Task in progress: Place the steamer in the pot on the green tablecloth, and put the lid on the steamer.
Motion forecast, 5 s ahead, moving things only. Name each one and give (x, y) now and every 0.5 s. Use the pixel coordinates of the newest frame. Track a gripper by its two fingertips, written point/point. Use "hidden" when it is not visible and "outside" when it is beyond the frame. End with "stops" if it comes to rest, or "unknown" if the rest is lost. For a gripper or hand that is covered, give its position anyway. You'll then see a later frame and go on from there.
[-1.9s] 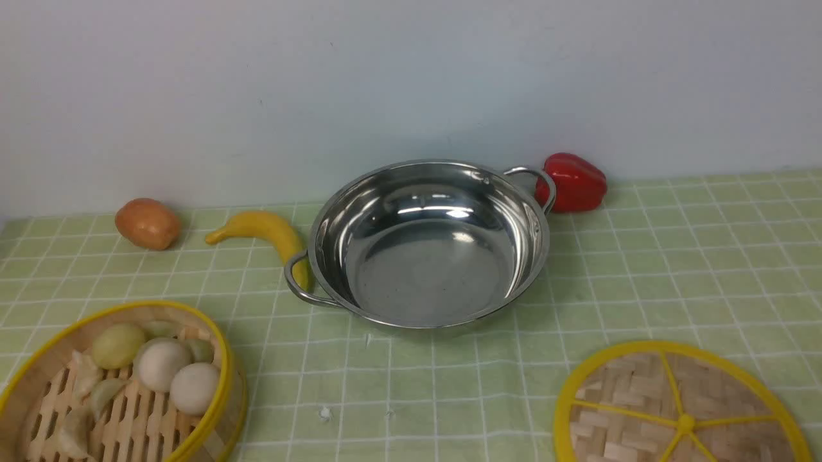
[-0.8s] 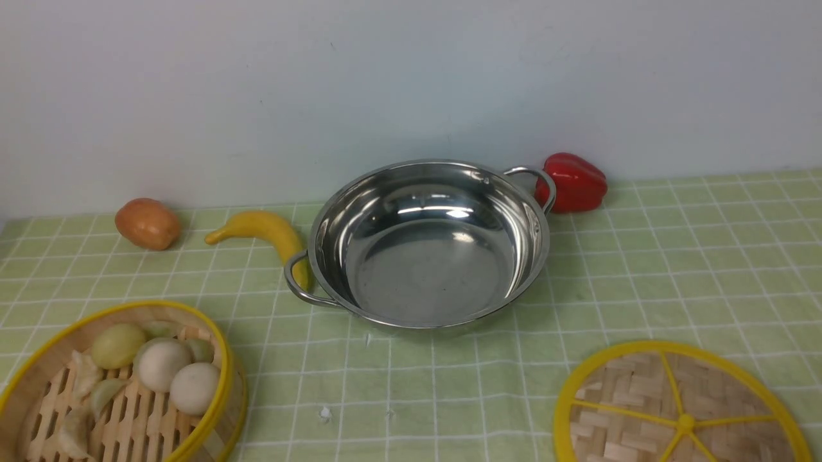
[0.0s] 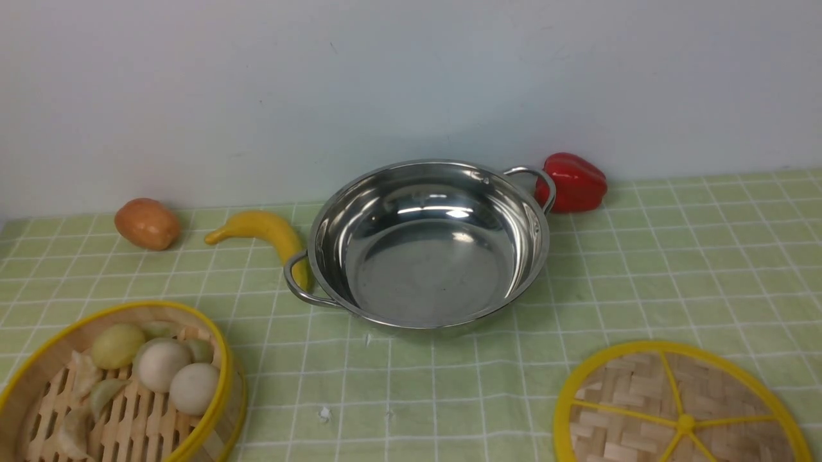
bamboo steamer with buns: (119, 399) (119, 399) (119, 399) (119, 399) (114, 400) (93, 376) (154, 234) (359, 143) (403, 199) (423, 236) (425, 240)
robot's left gripper: outside outside/(41, 412) (86, 455)/outside (143, 455)/outside outside (155, 461)/outside (209, 233)/(213, 237) (409, 215)/(410, 220) (423, 274)/(424, 278) (429, 297)/(429, 301) (431, 276)/(435, 303)

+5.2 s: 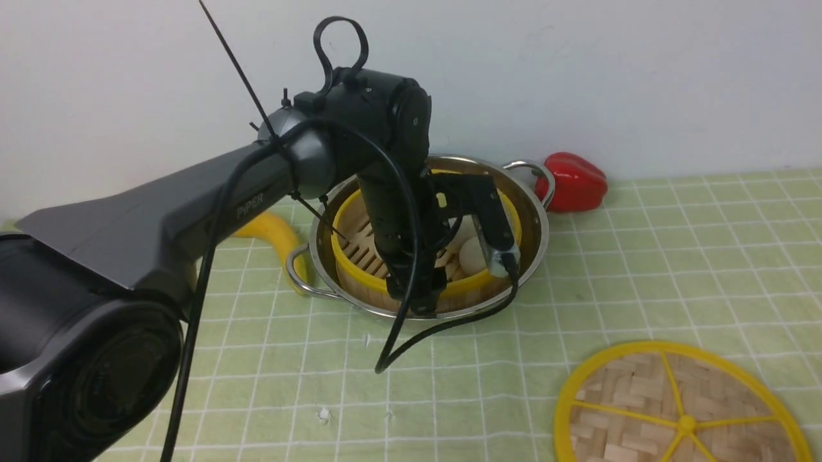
robot's left gripper: (418, 271)/(426, 309) (363, 64)/(387, 90) outside outside outside outside outside outside stops

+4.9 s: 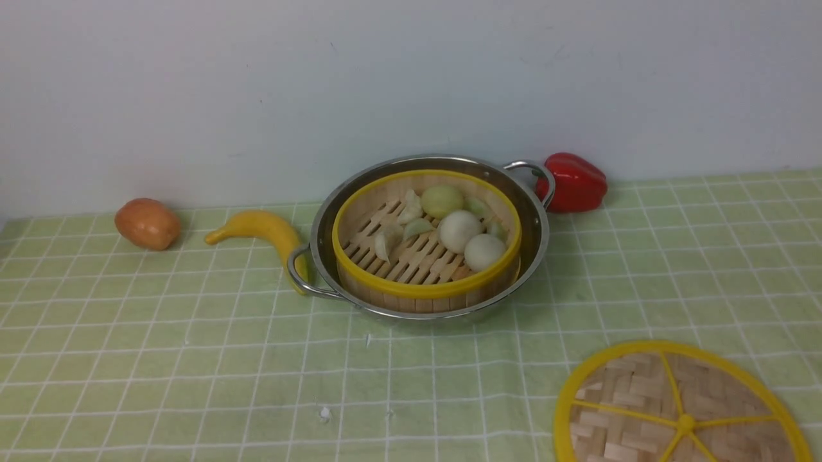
yellow-rimmed woven lid: (685, 432) (685, 432) (685, 432) (685, 432) (685, 432) (699, 382) (631, 321) (542, 261) (453, 201) (435, 194) (433, 201)
robot's right gripper: outside (743, 346)/(768, 338) (680, 397)/(700, 381) (678, 422)/(698, 406) (678, 435)/(696, 421) (707, 386)/(721, 376) (573, 179)/(586, 169) (468, 169)/(478, 160) (455, 176)/(464, 166) (448, 172)/(457, 162) (444, 186)/(453, 176)

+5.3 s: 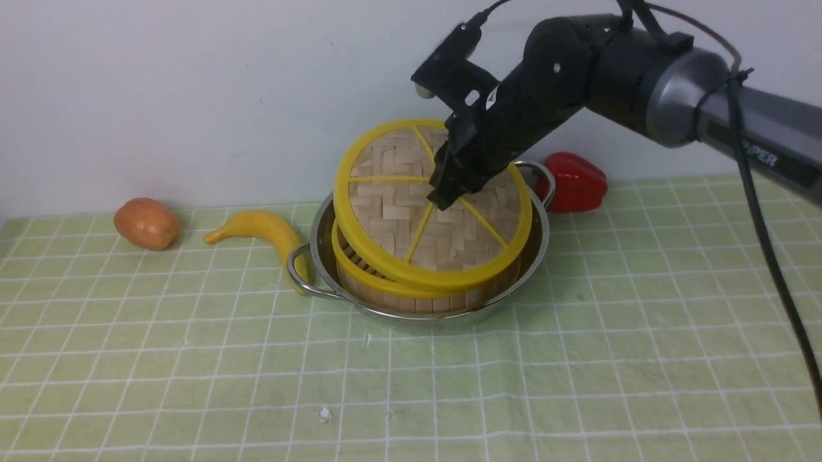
yellow-rimmed woven lid: (433, 205) (431, 210) (429, 216) (428, 217) (428, 219) (427, 219) (425, 217) (424, 219) (425, 225) stops
robot's right gripper: (439, 185)/(447, 175) (430, 183)/(438, 173) (429, 193)/(437, 183) (427, 199)/(434, 189) (427, 197)/(434, 187) (425, 191)/(432, 181) (423, 185)/(430, 175) (420, 189)/(428, 179) (414, 189)/(440, 153) outside outside

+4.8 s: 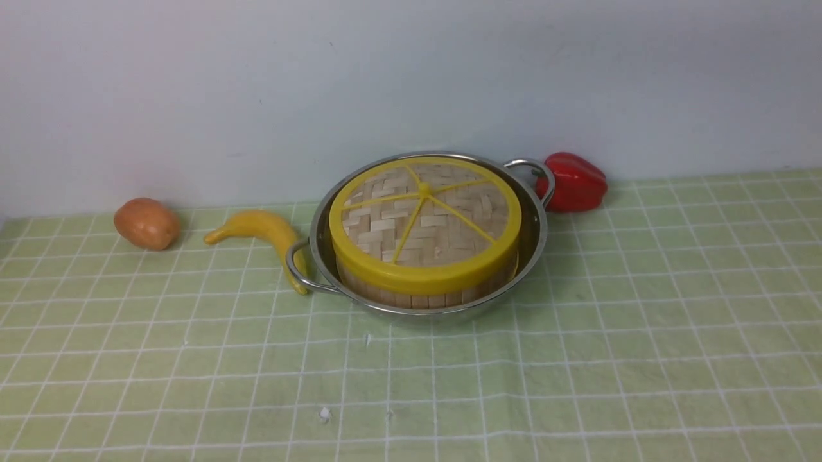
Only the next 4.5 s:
robot's right gripper: outside outside (793, 202)/(805, 199) outside outside stops

